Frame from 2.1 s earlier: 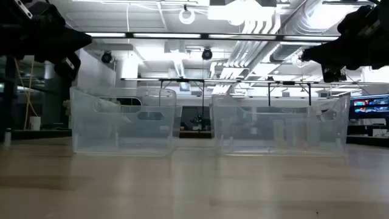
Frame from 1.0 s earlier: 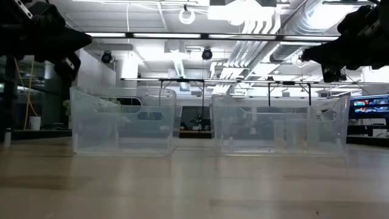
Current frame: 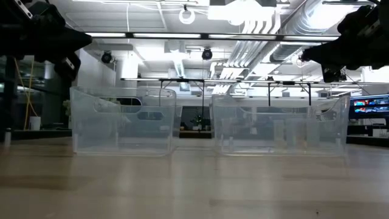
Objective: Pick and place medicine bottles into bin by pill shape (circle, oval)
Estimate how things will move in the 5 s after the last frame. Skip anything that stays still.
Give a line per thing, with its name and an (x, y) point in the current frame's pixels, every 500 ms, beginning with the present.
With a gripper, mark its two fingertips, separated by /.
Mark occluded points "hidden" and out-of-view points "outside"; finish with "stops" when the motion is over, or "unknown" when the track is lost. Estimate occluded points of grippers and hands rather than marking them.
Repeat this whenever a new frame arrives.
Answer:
robot's left gripper: (90, 30)/(90, 30) (90, 30)/(90, 29) (90, 30)/(90, 29) (90, 30)/(90, 30) (90, 30)/(90, 29) (90, 30)/(90, 29) (92, 13)/(91, 11) outside outside outside outside

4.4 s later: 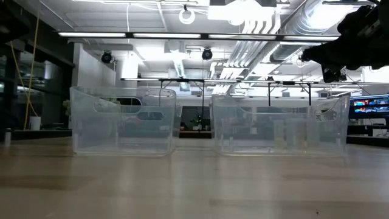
pink medicine bottle: hidden hidden hidden hidden hidden hidden hidden hidden hidden (49, 33) (122, 69)
robot's left gripper: outside outside outside outside outside outside outside outside outside outside (128, 64)/(123, 63)

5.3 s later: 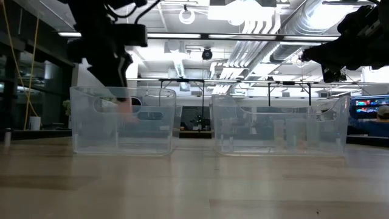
pink medicine bottle: (125, 109) (126, 116) (127, 123) (128, 128) stops
robot's left gripper: (127, 92)/(125, 92) (128, 99)/(126, 100) (128, 113)/(126, 115) (131, 103)/(127, 106) (145, 47)/(144, 42) outside (113, 2)/outside stops
robot's right gripper: (303, 57)/(303, 57) (303, 57)/(303, 57) (303, 57)/(303, 57) (303, 57)/(303, 57) (303, 57)/(303, 57) (303, 57)/(303, 57) (303, 57)/(303, 57) (301, 52)/(301, 52) (298, 14)/(298, 14) (266, 61)/(267, 62) (264, 100)/(276, 103)

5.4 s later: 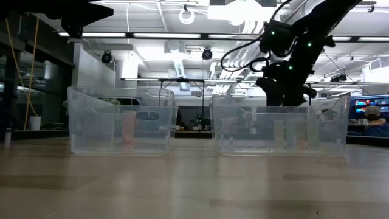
yellow medicine bottle: (279, 134) (279, 134) (279, 134) (254, 99) (228, 58) (224, 47) (213, 54) (188, 78) (164, 102) (162, 113) (166, 121)
robot's right gripper: (268, 117)/(280, 117) (273, 125)/(284, 125) (275, 125)/(281, 125) (263, 102)/(267, 103) (228, 37)/(230, 43) (228, 37)/(230, 42) (227, 34)/(228, 40) (192, 23)/(194, 30) (158, 83)/(162, 83) (165, 110)/(169, 109) (166, 112)/(172, 111)

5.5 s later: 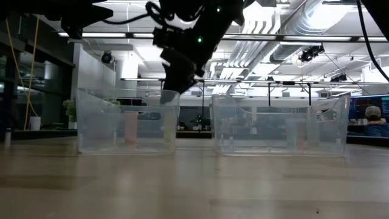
robot's left gripper: (113, 1)/outside (113, 7)/outside (112, 4)/outside (113, 3)/outside (113, 3)/outside (113, 3)/outside (113, 3)/outside outside outside outside outside
robot's right gripper: (164, 100)/(170, 98) (196, 66)/(201, 68) (223, 28)/(226, 38) (224, 30)/(228, 40) (224, 30)/(228, 40) (224, 30)/(228, 40) (224, 30)/(228, 40) (224, 32)/(228, 42) stops

